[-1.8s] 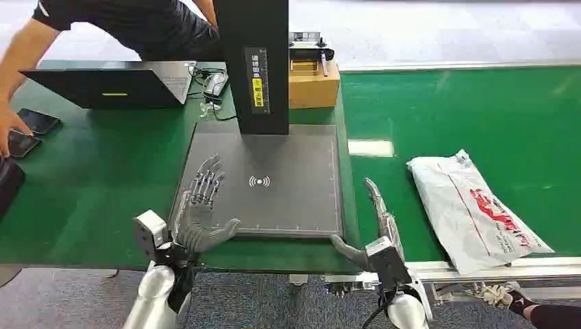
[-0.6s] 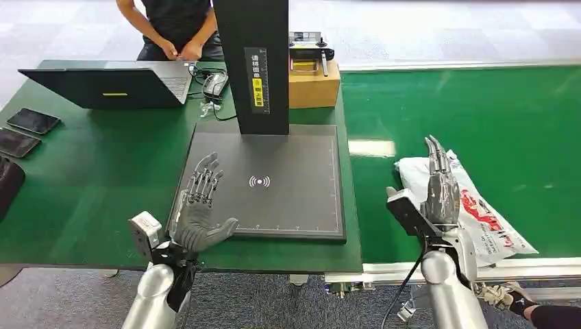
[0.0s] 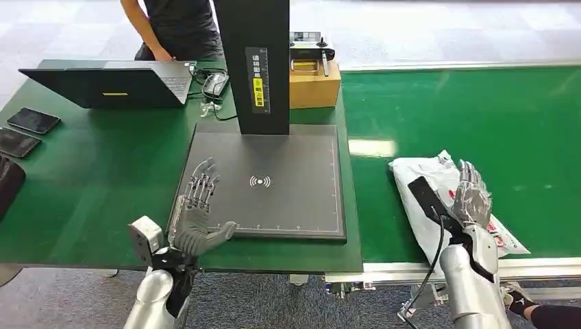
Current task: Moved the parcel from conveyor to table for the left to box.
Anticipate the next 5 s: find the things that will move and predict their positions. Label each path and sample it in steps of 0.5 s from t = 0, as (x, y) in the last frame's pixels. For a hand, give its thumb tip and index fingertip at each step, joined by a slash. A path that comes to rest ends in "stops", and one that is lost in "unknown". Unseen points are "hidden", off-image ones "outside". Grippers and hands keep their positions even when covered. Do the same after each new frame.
white plastic parcel with red print: (450, 210) (445, 209) (439, 208) (434, 208) (429, 208) (433, 196) (381, 179) (325, 183) (295, 184) (299, 180) (301, 181)
left robot hand: (235, 224)/(219, 177) (233, 224)/(217, 179) (232, 224)/(217, 178) (234, 223)/(217, 177) (235, 222)/(218, 176) (236, 222)/(220, 175) (236, 219)/(222, 170) (237, 213)/(223, 164) (239, 211)/(226, 162) (242, 208)/(229, 160) (236, 210)/(228, 164)
right robot hand: (436, 196)/(461, 161) (427, 224)/(448, 199) (426, 226)/(442, 212) (418, 219)/(434, 200) (410, 211)/(426, 189) (407, 194)/(437, 168) (347, 187)/(367, 153) (299, 213)/(301, 181) (284, 225)/(277, 195) (295, 218)/(284, 178) (295, 219)/(294, 163)
human hand on the left: (176, 59)/(172, 66) (184, 60)/(182, 66) (195, 59)/(193, 65) (186, 58)/(183, 64) (177, 57)/(173, 64) (164, 56)/(159, 62) (158, 53)/(152, 59) (162, 55)/(156, 62) (172, 58)/(167, 64) (184, 58)/(180, 64) (190, 59)/(186, 65)
human hand on the right: outside outside (197, 55)/(198, 62) (190, 55)/(191, 62) (182, 56)/(184, 63) (165, 57)/(167, 63) (156, 57)/(157, 63) (164, 58)/(165, 64) (175, 58)/(177, 65) (188, 55)/(189, 63) (197, 56)/(198, 62)

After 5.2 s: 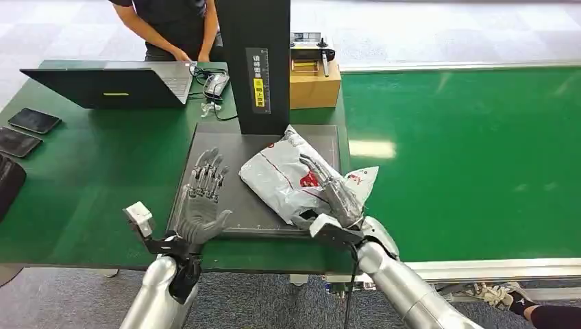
white plastic parcel with red print: (302, 182) (305, 183) (306, 184) (306, 184) (306, 184) (307, 183) (292, 180) (206, 165) (89, 182) (62, 193) (66, 200)
left robot hand: (231, 212)/(227, 168) (225, 222)/(223, 175) (251, 223)/(236, 171) (279, 216)/(261, 160) (306, 214)/(300, 168) (300, 205)/(294, 180) (281, 199)/(274, 173) (200, 190)/(184, 168) (89, 212)/(66, 192) (59, 219)/(33, 204) (80, 209)/(63, 186)
right robot hand: (293, 219)/(301, 157) (323, 219)/(349, 153) (373, 216)/(421, 162) (397, 214)/(454, 168) (401, 213)/(460, 168) (406, 215)/(466, 172) (409, 214)/(468, 174) (409, 216)/(470, 175) (415, 221)/(478, 180) (416, 226)/(477, 182) (405, 223)/(462, 176)
human hand on the left: (191, 59)/(188, 65) (184, 59)/(181, 65) (176, 59)/(172, 65) (171, 59)/(167, 65) (169, 58)/(164, 65) (174, 59)/(170, 65) (179, 59)/(175, 65) (180, 60)/(177, 66) (177, 55)/(175, 61) (161, 36)/(160, 43) (160, 49)/(155, 58)
human hand on the right: (199, 56)/(200, 63) (194, 59)/(195, 65) (187, 60)/(188, 66) (181, 59)/(183, 66) (180, 59)/(182, 65) (185, 60)/(187, 66) (191, 60)/(192, 66) stops

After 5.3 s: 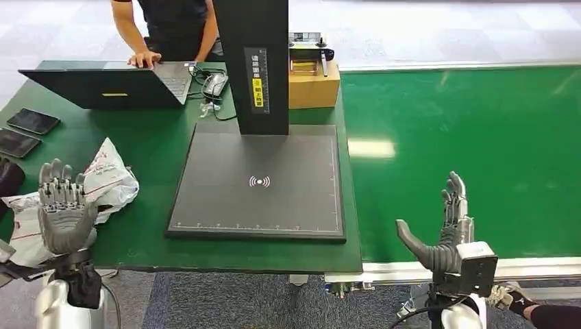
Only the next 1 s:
left robot hand: (93, 204)/(81, 175) (142, 209)/(136, 175) (143, 210)/(139, 175)
right robot hand: (399, 221)/(453, 173) (379, 218)/(428, 169) (378, 217)/(425, 169)

